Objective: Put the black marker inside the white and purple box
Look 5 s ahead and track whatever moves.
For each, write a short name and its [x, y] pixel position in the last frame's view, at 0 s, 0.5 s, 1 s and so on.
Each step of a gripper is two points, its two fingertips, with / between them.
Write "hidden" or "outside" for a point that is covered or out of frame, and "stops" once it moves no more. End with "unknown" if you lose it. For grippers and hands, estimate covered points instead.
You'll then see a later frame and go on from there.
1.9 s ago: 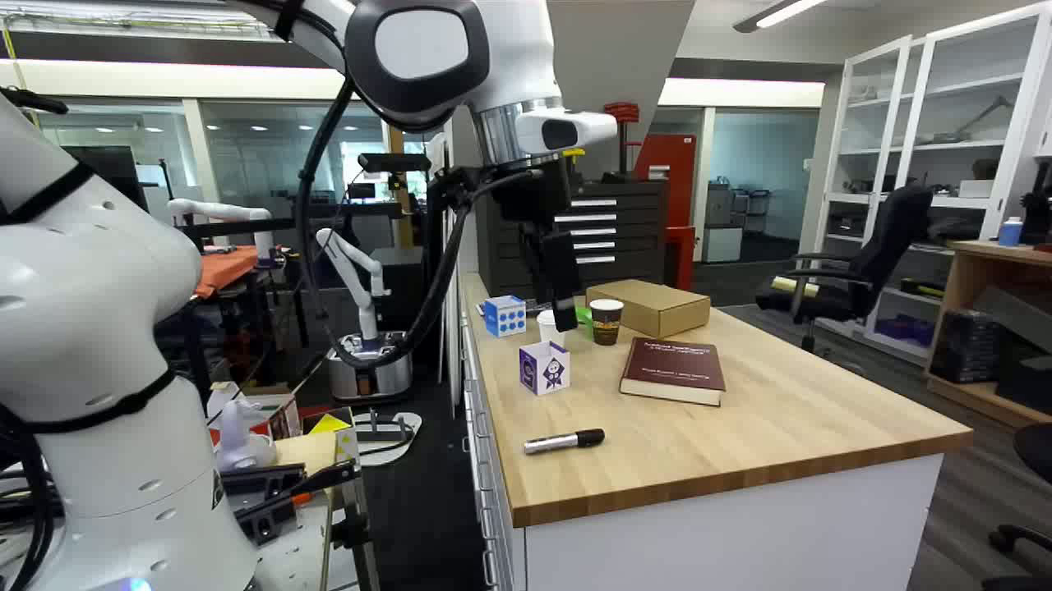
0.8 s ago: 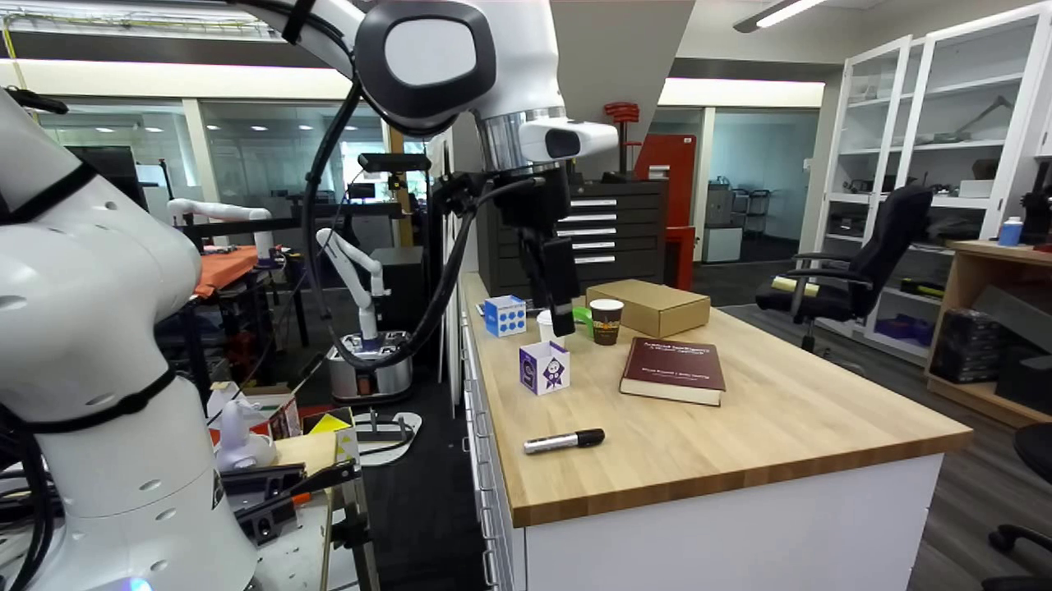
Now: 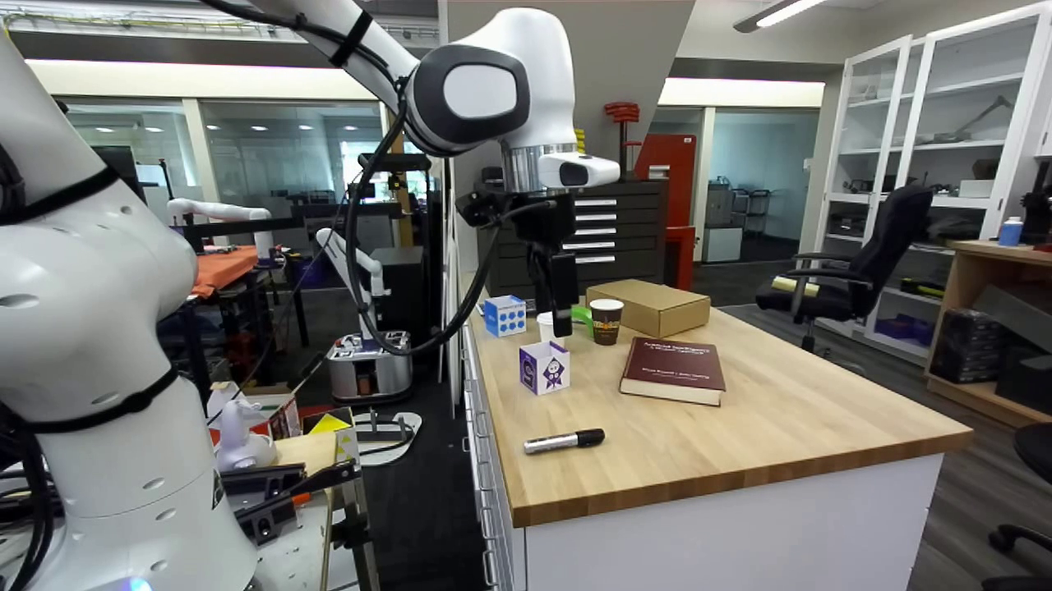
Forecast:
gripper: [564, 334]/[546, 313] [558, 356]/[543, 334] [548, 379]/[533, 355] [542, 387]/[527, 362] [542, 387]/[527, 362] [547, 391]/[531, 366] [546, 407]/[531, 380] [543, 419]/[529, 391] [540, 432]/[527, 404] [540, 444]/[527, 416] [541, 456]/[530, 432]

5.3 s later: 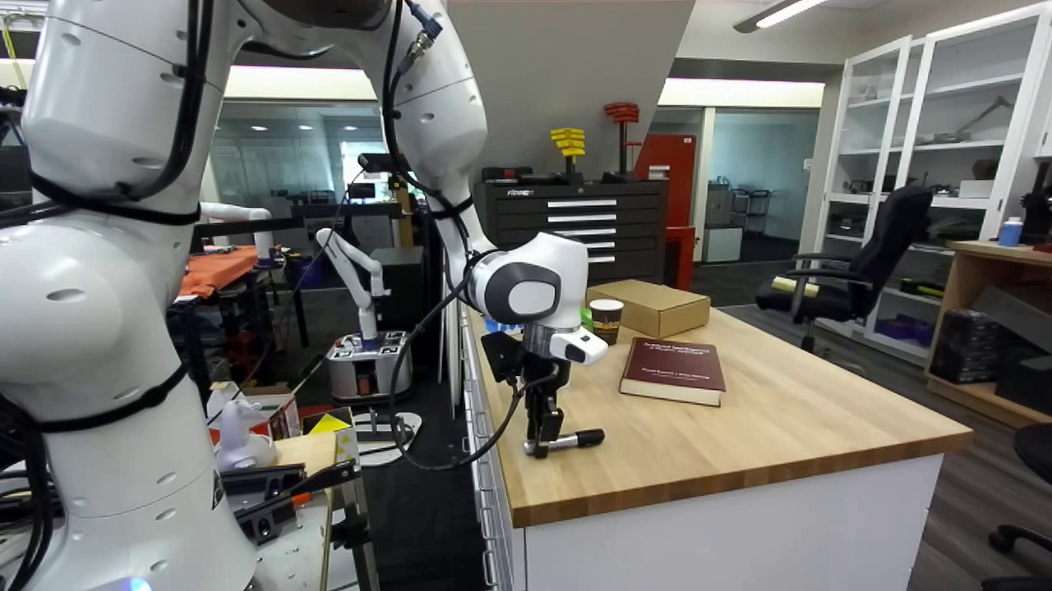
black marker: [564, 442] [563, 437] [569, 412] [555, 372] [534, 348] [520, 334] [524, 330] [532, 335] [536, 341] [539, 349] [542, 356]
gripper: [541, 454]/[533, 438] [540, 448]/[537, 441] [549, 426]/[544, 419] [539, 385]/[532, 380] [523, 361]/[514, 357] [514, 340]/[504, 339] [523, 335]/[512, 335] [533, 338]/[521, 338] [533, 339]/[522, 340] [534, 347]/[522, 347] [552, 338]/[522, 339]

